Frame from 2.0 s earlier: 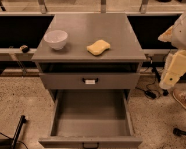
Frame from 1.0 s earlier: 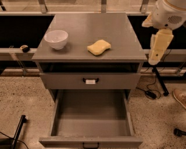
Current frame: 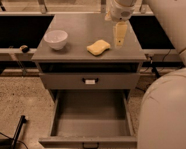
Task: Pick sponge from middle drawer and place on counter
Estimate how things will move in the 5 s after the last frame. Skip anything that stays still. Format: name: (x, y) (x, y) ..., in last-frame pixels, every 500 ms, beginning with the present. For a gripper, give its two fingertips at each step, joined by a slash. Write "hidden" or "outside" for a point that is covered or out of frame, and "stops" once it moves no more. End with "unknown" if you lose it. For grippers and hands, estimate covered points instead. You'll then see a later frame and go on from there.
yellow sponge: (99, 47) (99, 47) (99, 47) (99, 47) (99, 48) (100, 49) (100, 49) (102, 46) (106, 42) (106, 49) (106, 57)
robot gripper with yellow fingers: (118, 47)/(105, 19) (116, 48)/(102, 21) (113, 51)/(95, 27) (110, 55)/(90, 35) (108, 56)/(91, 39) (105, 55)/(93, 42) (103, 55)/(95, 44) (103, 52)/(97, 40) (106, 48)/(101, 35) (105, 56)/(101, 42) (104, 64)/(102, 50)

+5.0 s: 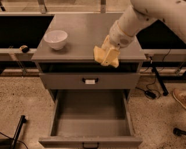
yellow sponge: (106, 57) (106, 72) (104, 78) (103, 88) (103, 97) (101, 104) (99, 104) (93, 106) (88, 107) (89, 108) (92, 110)
robot gripper with yellow fingers: (104, 64)/(102, 50) (103, 79)/(101, 65) (101, 85)/(99, 72) (100, 95)/(98, 82) (99, 104)/(98, 92) (98, 111)/(97, 99) (95, 111)/(94, 99) (89, 114)/(89, 101) (85, 115)/(85, 102) (86, 116)/(86, 103) (89, 117)/(89, 105)

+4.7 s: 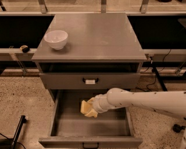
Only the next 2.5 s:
yellow sponge: (89, 109) (94, 111) (97, 113) (99, 113) (99, 112) (97, 117)
robot gripper with yellow fingers: (86, 116)/(85, 104) (91, 118)/(90, 106) (94, 119)/(94, 108) (96, 120)/(95, 108) (96, 119)/(95, 107) (96, 125)/(99, 101)

